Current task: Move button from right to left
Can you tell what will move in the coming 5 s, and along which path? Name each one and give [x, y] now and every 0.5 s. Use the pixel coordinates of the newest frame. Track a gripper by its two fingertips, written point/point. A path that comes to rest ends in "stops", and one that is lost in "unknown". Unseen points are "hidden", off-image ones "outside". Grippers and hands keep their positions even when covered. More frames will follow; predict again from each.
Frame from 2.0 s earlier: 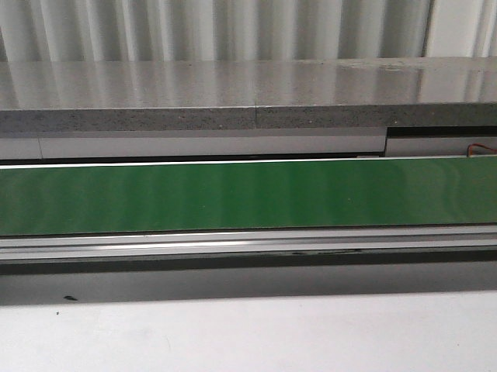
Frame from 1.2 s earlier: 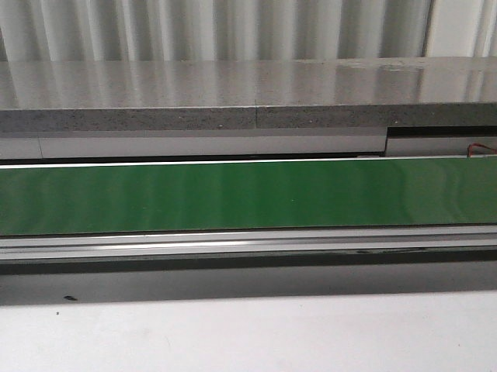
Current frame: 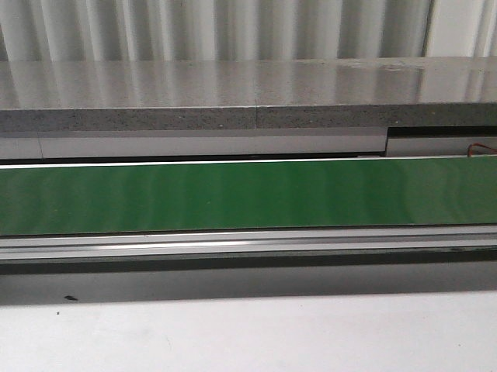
yellow push button with blue base: hidden hidden hidden hidden hidden hidden hidden [495, 113] [476, 163] [448, 171] [414, 172]
robot's right gripper: outside outside outside outside outside outside outside outside outside [468, 109]/outside outside

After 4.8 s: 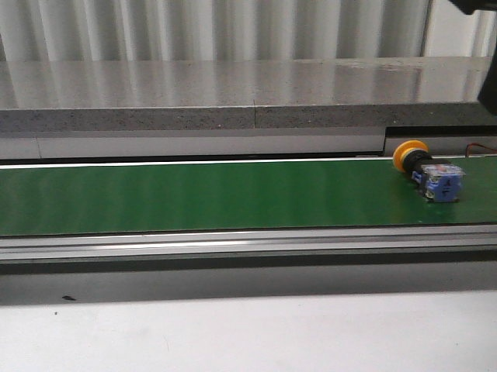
yellow push button with blue base: [429, 171] [393, 172] [357, 173] [323, 174] [288, 175] [254, 176] [218, 177] [182, 178] [148, 179] [129, 151] hidden
robot's left gripper: outside outside outside outside outside outside [53, 142]/[111, 106] [129, 185]/[189, 162] [121, 224]/[180, 204] [128, 194]/[157, 190] outside/[2, 129]

